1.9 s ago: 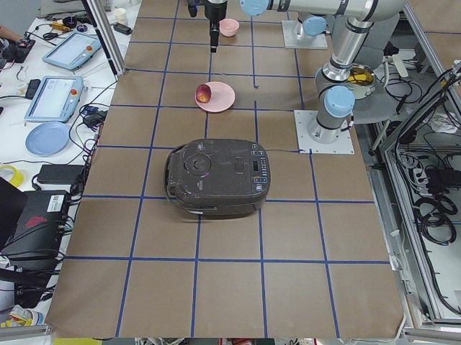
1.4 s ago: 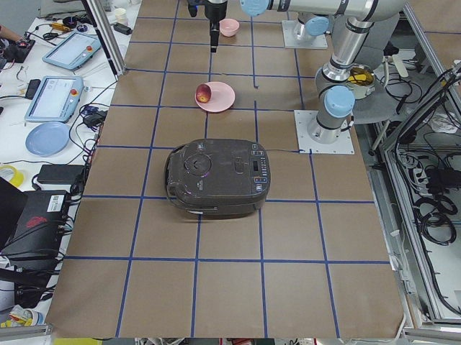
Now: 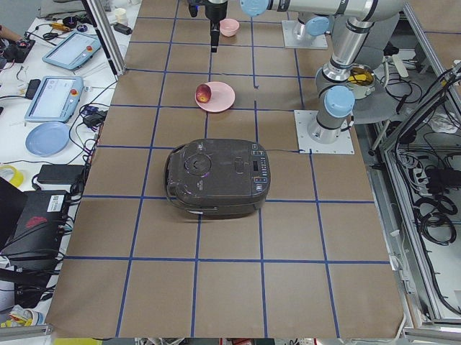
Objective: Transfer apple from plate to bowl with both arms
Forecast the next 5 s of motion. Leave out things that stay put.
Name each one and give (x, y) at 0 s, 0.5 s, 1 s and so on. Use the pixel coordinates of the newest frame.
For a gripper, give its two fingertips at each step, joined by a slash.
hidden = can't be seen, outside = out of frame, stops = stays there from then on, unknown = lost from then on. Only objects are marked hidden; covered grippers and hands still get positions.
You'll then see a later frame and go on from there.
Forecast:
robot's left gripper: (214, 54)/(214, 39) (214, 54)/(214, 40) (214, 54)/(214, 40) (214, 54)/(214, 40) (212, 59)/(212, 45) (203, 77)/(204, 64) (198, 92)/(199, 79) (198, 96)/(200, 83) (200, 100)/(201, 87) (202, 102)/(203, 90) (202, 101)/(203, 92)
robot's right gripper: outside outside outside outside outside outside (223, 12)/(222, 5) (227, 25)/(226, 20) (230, 28)/(230, 26) (231, 24)/(231, 24) (229, 33)/(229, 32)

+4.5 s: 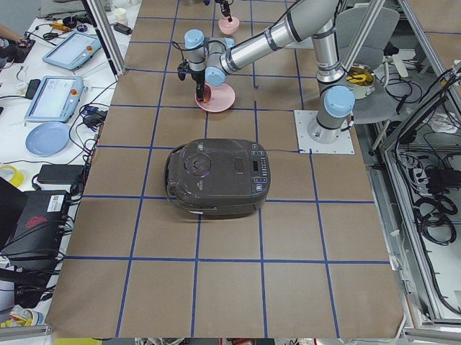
red apple: (204, 93) (204, 90) (203, 87) (206, 79) (213, 65) (220, 50) (223, 51) (225, 51) stops
small pink bowl: (229, 25) hidden hidden hidden hidden (225, 54) stops
robot's left gripper: (202, 102)/(203, 90) (203, 102)/(203, 92) (201, 98)/(202, 88) (202, 89)/(203, 80) (208, 76)/(208, 67) (218, 60)/(218, 50) (223, 57)/(221, 48) (226, 60)/(223, 51) (226, 57)/(224, 45) (219, 66)/(219, 54) (211, 77)/(212, 64)
robot's right gripper: (231, 24)/(231, 24) (229, 31)/(229, 31) (227, 49)/(228, 48) (230, 52)/(231, 49) (224, 33)/(225, 26) (220, 4)/outside outside outside outside outside outside

